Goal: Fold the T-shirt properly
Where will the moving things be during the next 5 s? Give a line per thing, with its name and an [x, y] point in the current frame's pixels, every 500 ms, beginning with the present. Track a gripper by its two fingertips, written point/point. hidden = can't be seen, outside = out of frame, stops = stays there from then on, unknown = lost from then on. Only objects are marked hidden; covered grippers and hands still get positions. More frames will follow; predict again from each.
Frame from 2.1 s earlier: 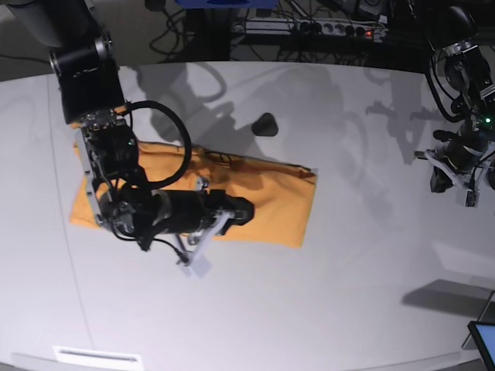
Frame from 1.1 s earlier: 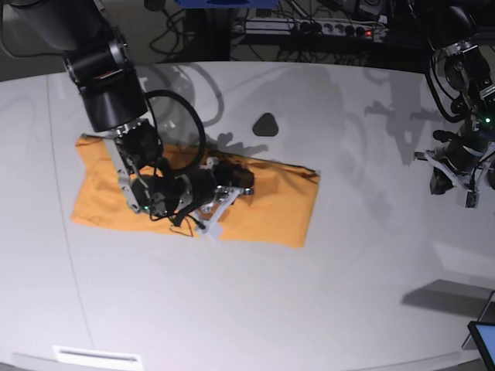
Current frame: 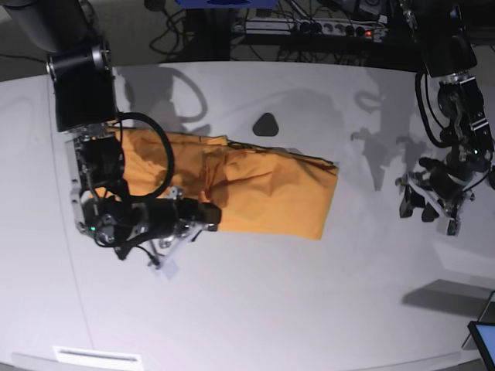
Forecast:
orange T-shirt: [210, 182] [210, 182] [210, 182] [210, 182] [210, 182] [211, 183] [238, 188] [270, 201] [267, 214] [239, 220] [222, 212]
robot's left gripper: [418, 216]/[399, 212] [397, 212]/[379, 213] [374, 199]/[358, 202] [343, 201]/[329, 203] [312, 200]/[298, 201] [296, 198]/[294, 198] [352, 195]/[351, 195] [373, 219]/[371, 219] [355, 245]/[353, 244] [297, 267]/[295, 266] [263, 252]/[260, 251]
robot's right gripper: [216, 219]/[216, 219] [191, 213]/[191, 213] [192, 208]/[192, 208] [192, 206]/[192, 206] [192, 203]/[192, 203] [192, 204]/[192, 204] [190, 203]/[190, 203] [190, 204]/[190, 203] [191, 200]/[191, 200] [180, 192]/[180, 192] [135, 210]/[134, 210]

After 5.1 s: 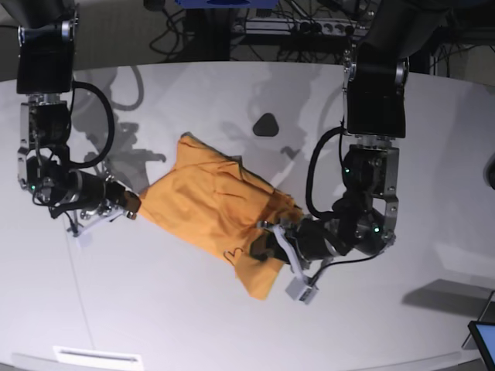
orange T-shirt: [220, 210] [196, 201] [183, 186] [177, 175] [176, 172] [176, 172] [179, 182] [180, 181] [180, 181] [180, 181] [189, 179]
robot's left gripper: [255, 249]/[252, 247] [226, 242]/[223, 239] [187, 202]/[185, 199] [178, 162]/[176, 158] [179, 155]/[177, 151] [180, 158]/[175, 146] [163, 178]/[154, 149] [179, 227]/[165, 196] [257, 259]/[242, 246] [268, 264]/[256, 253] [273, 266]/[260, 255]
robot's right gripper: [136, 210]/[136, 210] [136, 209]/[136, 209] [140, 201]/[140, 200] [140, 201]/[140, 200] [116, 220]/[116, 220] [145, 231]/[144, 230] [148, 224]/[147, 224] [147, 224]/[146, 224] [151, 226]/[150, 226] [182, 203]/[181, 203] [198, 197]/[187, 189]

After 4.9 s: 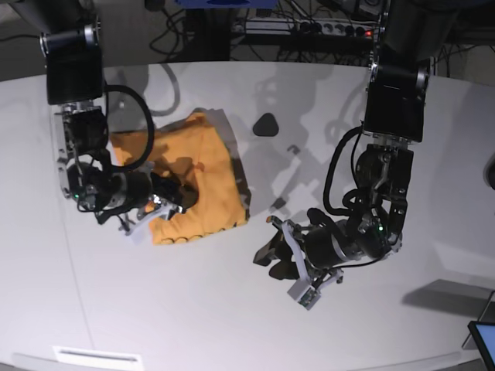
orange T-shirt: [181, 179] [219, 177] [247, 175] [247, 175] [247, 175] [247, 175] [247, 175] [246, 175] [243, 175] [248, 173] [261, 170]
small black triangular piece: [265, 126] [268, 124] [276, 120] [276, 119] [276, 119] [276, 119] [276, 119] [276, 119] [276, 119] [276, 117] [278, 114]
robot's left gripper: [269, 266]/[256, 255] [288, 266]/[276, 255] [292, 267]/[279, 256] [296, 263]/[283, 251] [290, 266]/[278, 253] [270, 232]/[270, 232] [283, 227]/[283, 227] [285, 223]/[285, 223] [274, 204]/[274, 204] [283, 196]/[283, 196] [318, 189]/[318, 189]
robot's right gripper: [194, 200]/[181, 192] [232, 195]/[218, 191] [267, 191]/[252, 191] [269, 205]/[252, 207] [215, 239]/[199, 239] [196, 222]/[195, 221] [219, 203]/[218, 203] [224, 171]/[223, 171] [235, 147]/[234, 146] [225, 174]/[225, 174] [237, 176]/[237, 176]

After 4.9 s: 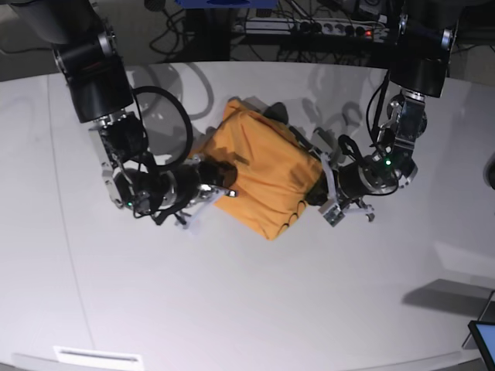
orange T-shirt: [258, 169] [274, 175] [275, 178] [276, 178] [286, 177] [300, 176] stops
robot's left gripper: [314, 190]/[314, 190] [323, 179]/[323, 179] [328, 175]/[328, 175] [327, 167]/[327, 167] [359, 186]/[359, 186] [346, 223]/[346, 223] [389, 264]/[389, 264] [449, 218]/[449, 218] [462, 163]/[462, 163] [448, 86]/[448, 86] [434, 25]/[434, 25]
robot's right gripper: [232, 176]/[231, 176] [249, 188]/[249, 188] [246, 205]/[245, 205] [248, 227]/[247, 227] [247, 227]/[247, 228] [259, 232]/[259, 232] [201, 217]/[201, 217] [140, 195]/[140, 195] [93, 151]/[93, 150] [64, 90]/[64, 90] [66, 36]/[66, 36]

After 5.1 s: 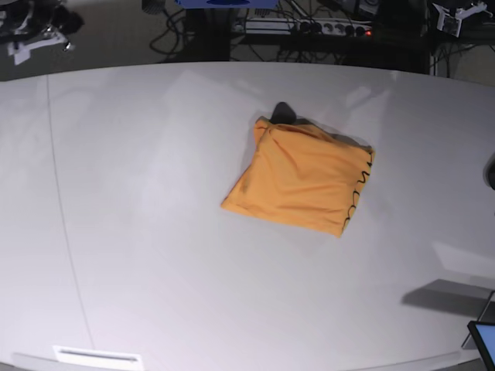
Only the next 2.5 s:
robot's left gripper: [431, 18]/[431, 18] outside outside outside [282, 2]/outside outside
robot's right gripper: [79, 26]/[79, 26] outside outside outside outside/[161, 3] outside/[154, 3]

